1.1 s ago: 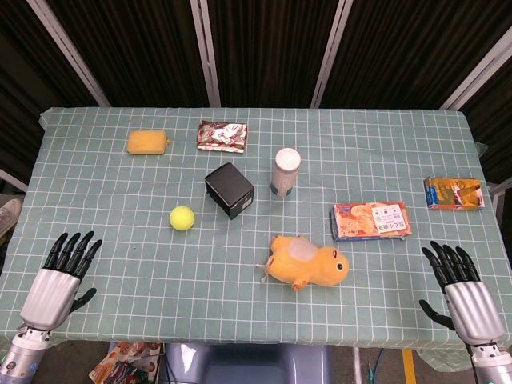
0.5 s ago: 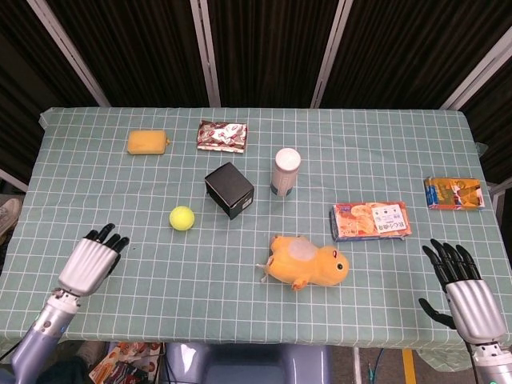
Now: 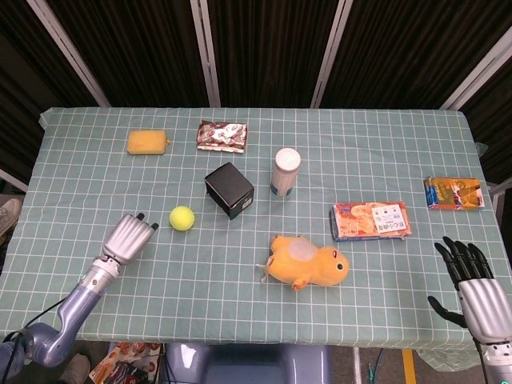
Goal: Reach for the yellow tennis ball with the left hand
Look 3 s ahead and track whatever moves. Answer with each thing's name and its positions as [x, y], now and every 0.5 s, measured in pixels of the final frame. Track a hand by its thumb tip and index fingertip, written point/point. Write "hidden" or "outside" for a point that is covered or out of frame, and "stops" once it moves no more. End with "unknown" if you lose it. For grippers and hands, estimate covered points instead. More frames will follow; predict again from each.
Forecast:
yellow tennis ball: [182, 218] [186, 215] [198, 207] [211, 199] [224, 194] hidden hidden
black box: [230, 190] [230, 190] [230, 190] [230, 189] [232, 189] [242, 185] [242, 185]
left robot hand: [146, 241]/[157, 226] [164, 238]/[174, 224] [182, 230]/[191, 217] [197, 223]/[206, 209] [210, 219]/[222, 200] [218, 218]/[235, 197] [211, 222]/[229, 199]
right robot hand: [430, 298]/[436, 244] [436, 295]/[445, 241] [438, 293]/[448, 239] [437, 294]/[447, 239] [434, 296]/[442, 242] [432, 298]/[438, 244] [430, 299]/[435, 245]

